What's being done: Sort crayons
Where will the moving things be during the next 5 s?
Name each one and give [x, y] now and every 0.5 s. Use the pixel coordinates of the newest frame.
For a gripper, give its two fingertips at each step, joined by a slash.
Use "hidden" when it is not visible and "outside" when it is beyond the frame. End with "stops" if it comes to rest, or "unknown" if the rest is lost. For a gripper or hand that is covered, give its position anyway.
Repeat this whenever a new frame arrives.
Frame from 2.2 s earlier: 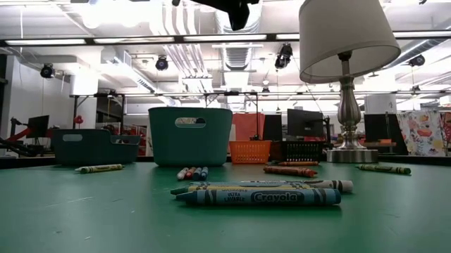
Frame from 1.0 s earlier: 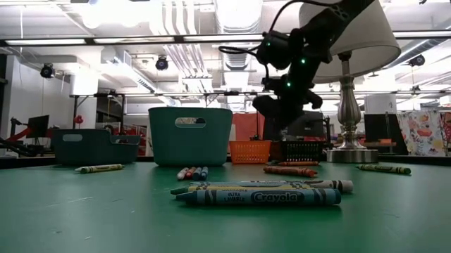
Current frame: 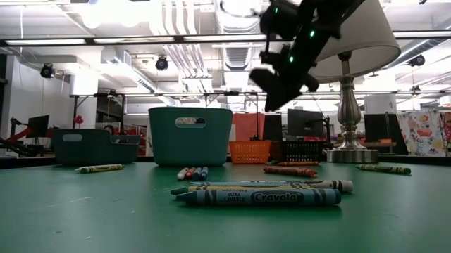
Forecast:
robot's left gripper: outside [120, 37]/[123, 28] outside outside outside outside outside outside outside outside [194, 68]/[194, 68]
robot's right gripper: [267, 111]/[272, 111] [267, 80]/[270, 81] [270, 71]/[273, 73] [270, 71]/[272, 73] [274, 76]/[276, 77] [274, 76]/[276, 78] [274, 76]/[277, 78] [275, 76]/[277, 78] [269, 74]/[271, 76] [266, 71]/[267, 74] [262, 68]/[263, 70]

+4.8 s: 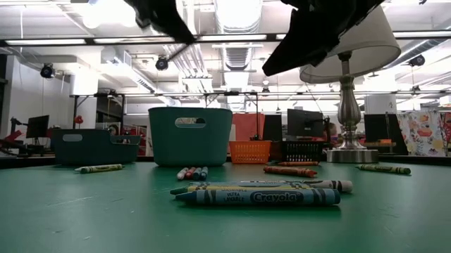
dark blue-gray crayon: [183, 48] [183, 97] hidden hidden hidden hidden hidden hidden hidden hidden hidden
red crayon: [293, 171] [293, 171] [293, 171] [293, 171] [293, 171] [293, 171] [293, 171] [293, 171] [293, 171] [298, 170] [306, 170]
robot's left gripper: [191, 41]/[191, 41] [188, 93]/[188, 93] [191, 119]/[191, 119] [191, 128]/[191, 128] [196, 114]/[197, 114] [209, 67]/[210, 66] [206, 36]/[206, 34] [204, 16]/[204, 13] stops
robot's right gripper: [265, 71]/[266, 73] [246, 56]/[248, 58] [245, 62]/[247, 63] [248, 66]/[250, 67] [249, 67]/[251, 68] [266, 83]/[269, 84] [268, 88]/[272, 93] [276, 135]/[278, 136] [281, 145]/[283, 145] [276, 144]/[284, 145] [278, 166]/[285, 165]

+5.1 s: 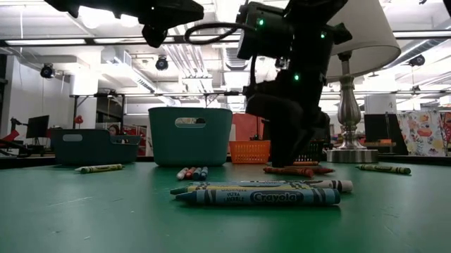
red crayon: [307, 169] [310, 170] [294, 138] [248, 40] [230, 10] [228, 13] [211, 48] [118, 108] hidden hidden hidden
robot's left gripper: [201, 15]/[201, 12] [201, 15]/[201, 12] [202, 16]/[202, 13] [194, 17]/[191, 9] [229, 26]/[228, 16] [234, 24]/[234, 22] [212, 60]/[212, 60] [117, 109]/[118, 109] [96, 132]/[99, 133] [105, 125]/[109, 126] [117, 111]/[122, 110]
robot's right gripper: [279, 171]/[286, 169] [282, 174]/[285, 173] [273, 146]/[273, 146] [233, 27]/[233, 27] outside outside [233, 3]/[237, 13] [238, 11]/[243, 21] [239, 16]/[244, 25] [239, 17]/[245, 27] [240, 20]/[244, 27]

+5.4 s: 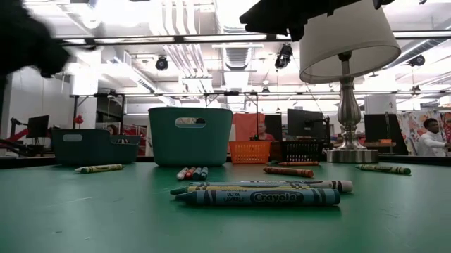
robot's left gripper: outside outside outside outside outside [105, 44]/[105, 44] outside outside outside outside outside
robot's right gripper: [240, 22]/[245, 29] [241, 25]/[245, 32] [242, 28]/[245, 36] [243, 31]/[246, 39] [244, 34]/[247, 42] [242, 34]/[244, 43] outside outside outside outside [246, 54]/[246, 54]

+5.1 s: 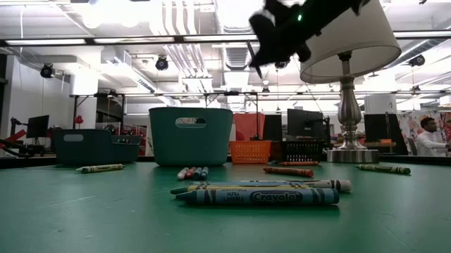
robot's left gripper: outside outside [187, 1]/outside [159, 46]/[162, 43] [137, 78]/[141, 78] [137, 85]/[141, 86] [138, 84]/[142, 85] [142, 81]/[145, 83] [149, 75]/[152, 77] stops
robot's right gripper: [252, 68]/[252, 68] [285, 119]/[287, 118] [282, 125]/[286, 124] [280, 94]/[283, 94] [279, 80]/[281, 80] [279, 80]/[281, 80] [276, 78]/[279, 78] [257, 61]/[260, 62] [300, 84]/[302, 87] [372, 108]/[374, 109] [389, 135]/[398, 135]

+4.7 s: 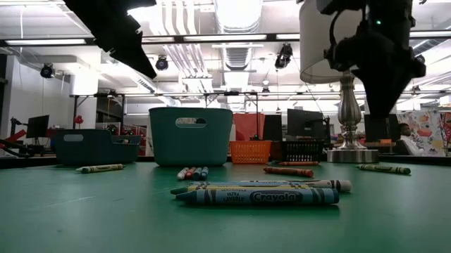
yellow-green crayon: [383, 169] [383, 169] [383, 169] [388, 169] [384, 163] [333, 120] [263, 54] [252, 41] [242, 32] [242, 33] [225, 55]
robot's left gripper: [151, 74]/[154, 76] [153, 73]/[155, 75] [154, 72]/[157, 74] [157, 69]/[161, 72] [162, 66]/[165, 68] [198, 42]/[196, 37] [208, 24]/[207, 11] [227, 14]/[228, 0] [243, 8]/outside [244, 5]/[244, 5] [232, 31]/[232, 31]
robot's right gripper: [380, 118]/[384, 118] [375, 148]/[384, 150] [383, 161]/[393, 161] [386, 171]/[391, 171] [384, 171]/[384, 171] [316, 123]/[316, 123] [250, 33]/[250, 34] [235, 20]/[235, 20] [235, 21]/[235, 21] [234, 13]/[234, 21] [243, 24]/[247, 35]

